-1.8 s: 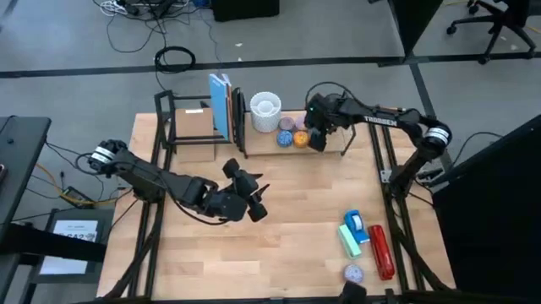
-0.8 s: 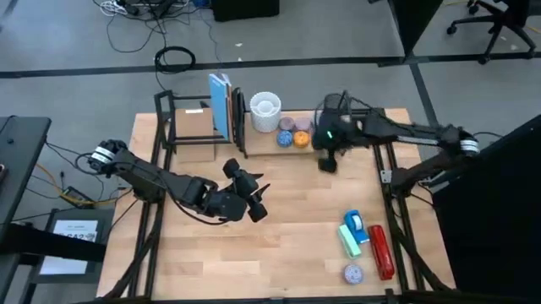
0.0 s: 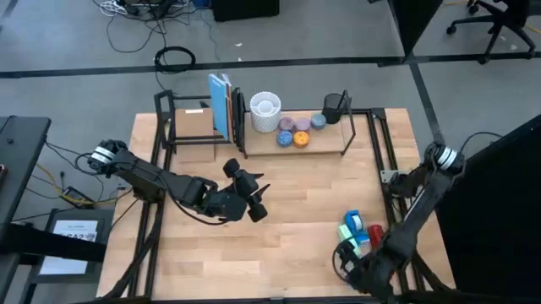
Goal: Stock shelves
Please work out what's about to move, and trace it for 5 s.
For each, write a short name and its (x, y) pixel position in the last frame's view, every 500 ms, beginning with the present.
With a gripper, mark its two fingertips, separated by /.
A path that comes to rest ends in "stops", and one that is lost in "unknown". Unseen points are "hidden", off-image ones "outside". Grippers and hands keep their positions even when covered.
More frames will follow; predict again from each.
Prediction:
mint green stapler: (349, 241) (349, 241) (348, 242) (348, 243) (348, 243) (348, 243) (348, 243) (348, 243) (348, 243) (347, 242) (325, 222)
right gripper: (359, 283)/(347, 267) (358, 280)/(348, 268) (347, 266)/(338, 254) (331, 198)/(328, 185) (321, 149)/(320, 135) (330, 174)/(325, 163) (339, 199)/(329, 190) (346, 225)/(335, 214) (344, 245)/(342, 227) (339, 244)/(344, 232) (321, 221)/(322, 214)

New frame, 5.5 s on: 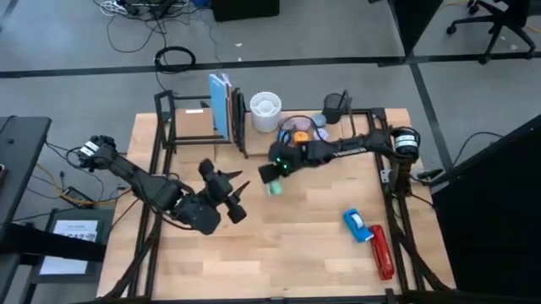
mint green stapler: (273, 179) (267, 172) (265, 171) (259, 170) stops
blue tape dispenser: (358, 225) (358, 225) (358, 225) (358, 225) (358, 225) (358, 225) (358, 225) (333, 214) (281, 189) (269, 175) (268, 171)
left gripper: (243, 171)/(250, 181) (243, 174)/(250, 184) (243, 177)/(250, 187) (243, 178)/(249, 188) (242, 179)/(249, 189) (243, 180)/(250, 190) stops
right gripper: (277, 173)/(268, 171) (272, 168)/(262, 167) (273, 178)/(270, 170) (266, 176)/(265, 169) (300, 208)/(298, 197) (322, 219)/(325, 208) (339, 222)/(347, 213) (327, 212)/(338, 205) (280, 185)/(289, 180) (269, 173)/(279, 167) (276, 175)/(282, 168)

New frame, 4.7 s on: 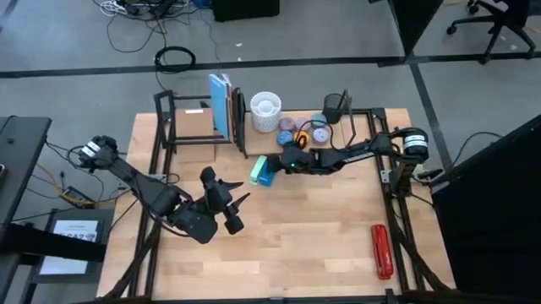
red stapler: (381, 252) (381, 252) (381, 252) (381, 252) (381, 252) (381, 252) (381, 252) (367, 246) (330, 220) (304, 193) (294, 188)
right gripper: (268, 171)/(278, 165) (281, 178)/(285, 170) (273, 171)/(275, 165) (271, 174)/(273, 168) (292, 189)/(297, 183) (328, 212)/(337, 207) (365, 235)/(378, 230) (358, 233)/(370, 230) (323, 207)/(335, 204) (300, 182)/(313, 178) (293, 180)/(307, 175)

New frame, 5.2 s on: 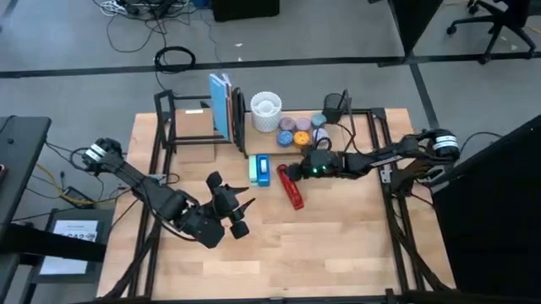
red stapler: (290, 187) (289, 185) (288, 184) (286, 178) (284, 175) (282, 175) (276, 177) (270, 177) stops
left gripper: (249, 187)/(255, 198) (249, 187)/(256, 198) (250, 187)/(256, 197) (250, 187)/(256, 197) (250, 187)/(256, 197) (250, 187)/(256, 197) (251, 187)/(257, 197) (250, 185)/(256, 195) (240, 156)/(247, 165) (222, 114)/(230, 119) (211, 104)/(221, 105)
right gripper: (290, 179)/(304, 173) (295, 189)/(304, 183) (299, 198)/(303, 193) (302, 198)/(304, 193) (300, 194)/(301, 188) (292, 189)/(293, 184) (282, 185)/(284, 180) (278, 181)/(279, 176) (284, 183)/(285, 180) (287, 191)/(289, 188) (287, 195)/(288, 192)

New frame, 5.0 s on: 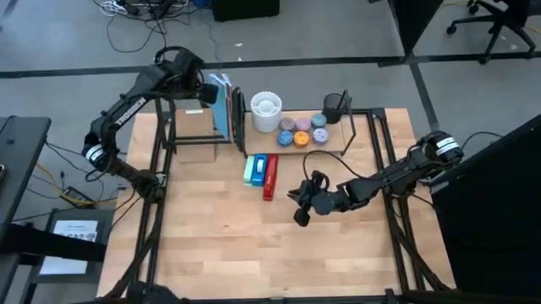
light blue notebook: (219, 106) (221, 107) (219, 109) (215, 111) (214, 111) (213, 111) (207, 111) (199, 112) (193, 114) stops
red and purple landscape notebook: (227, 107) (227, 107) (227, 108) (226, 109) (226, 109) (225, 109) (221, 109) (218, 106) (226, 119) (249, 166) (227, 220)
left gripper: (211, 104)/(221, 105) (217, 96)/(226, 98) (217, 101)/(223, 104) (213, 111)/(220, 116) (217, 119)/(226, 122) (219, 115)/(230, 117) (217, 112)/(225, 114) (216, 109)/(220, 111) (218, 124)/(221, 127) (230, 171)/(232, 175) (217, 236)/(218, 240)

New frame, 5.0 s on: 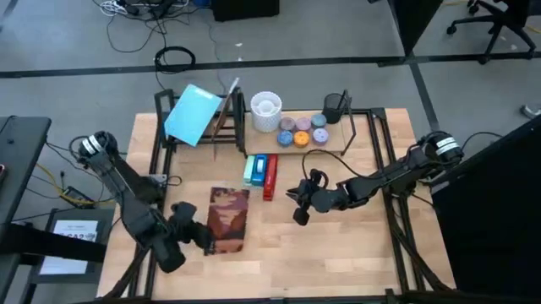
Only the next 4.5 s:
Acadia illustrated notebook: (224, 110) (224, 110) (224, 110) (224, 110) (224, 110) (224, 110) (223, 107) (221, 90) (234, 95) (240, 174)
left gripper: (217, 236)/(218, 240) (209, 231)/(211, 237) (200, 219)/(205, 229) (206, 166)/(216, 175) (202, 129)/(218, 137) (211, 121)/(225, 127) (217, 114)/(223, 116) (216, 96)/(221, 98) (223, 105)/(226, 108) (226, 178)/(227, 182)
right gripper: (285, 194)/(287, 191) (285, 198)/(287, 195) (285, 197)/(287, 194) (285, 197)/(287, 194) (285, 198)/(287, 195) (285, 199)/(286, 195) (284, 201)/(286, 197) (283, 203)/(285, 200) (284, 206)/(285, 202) (289, 209)/(290, 205)

